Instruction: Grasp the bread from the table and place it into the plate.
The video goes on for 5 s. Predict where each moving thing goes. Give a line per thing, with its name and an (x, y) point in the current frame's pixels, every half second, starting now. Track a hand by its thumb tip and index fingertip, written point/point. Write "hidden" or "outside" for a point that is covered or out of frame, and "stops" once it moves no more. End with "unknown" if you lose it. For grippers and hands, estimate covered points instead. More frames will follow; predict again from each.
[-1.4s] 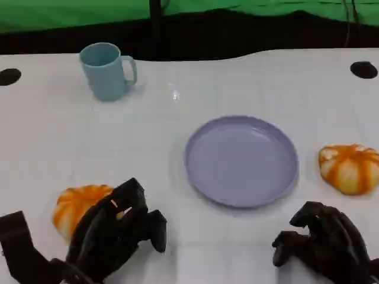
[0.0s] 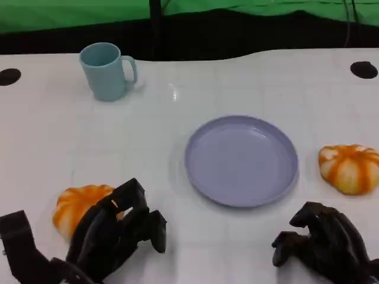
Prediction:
orange-striped bread roll: (88, 214) (88, 214) (88, 214) (88, 214) (88, 214) (89, 210) (90, 207) (92, 201) (98, 191) (112, 176) (143, 154)
left black robot hand: (161, 251)/(146, 214) (155, 232)/(162, 191) (140, 218)/(155, 160) (114, 242)/(135, 166) (96, 246)/(117, 171) (97, 238)/(115, 176) (98, 231)/(113, 180) (101, 223)/(113, 181) (111, 214)/(117, 174) (127, 198)/(131, 157) (156, 176)/(162, 134)

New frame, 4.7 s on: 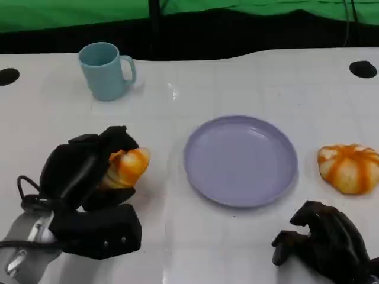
orange-striped bread roll: (119, 169) (159, 144) (193, 138) (222, 136) (227, 144) (226, 155) (224, 166) stops
left black robot hand: (134, 191)/(139, 149) (170, 166)/(177, 124) (202, 160)/(210, 119) (228, 158)/(238, 118) (232, 164)/(246, 115) (230, 172)/(249, 111) (228, 179)/(252, 107) (228, 183)/(240, 116) (213, 185)/(227, 150) (192, 226)/(188, 193) (176, 257)/(162, 220)
right black robot hand: (277, 264)/(291, 222) (277, 265)/(291, 222) (276, 267)/(289, 224) (275, 270)/(289, 228) (274, 271)/(288, 229) (273, 272)/(286, 229) (271, 273)/(285, 229) (271, 272)/(285, 229) (271, 272)/(284, 229) (272, 272)/(286, 229) (273, 272)/(287, 229)

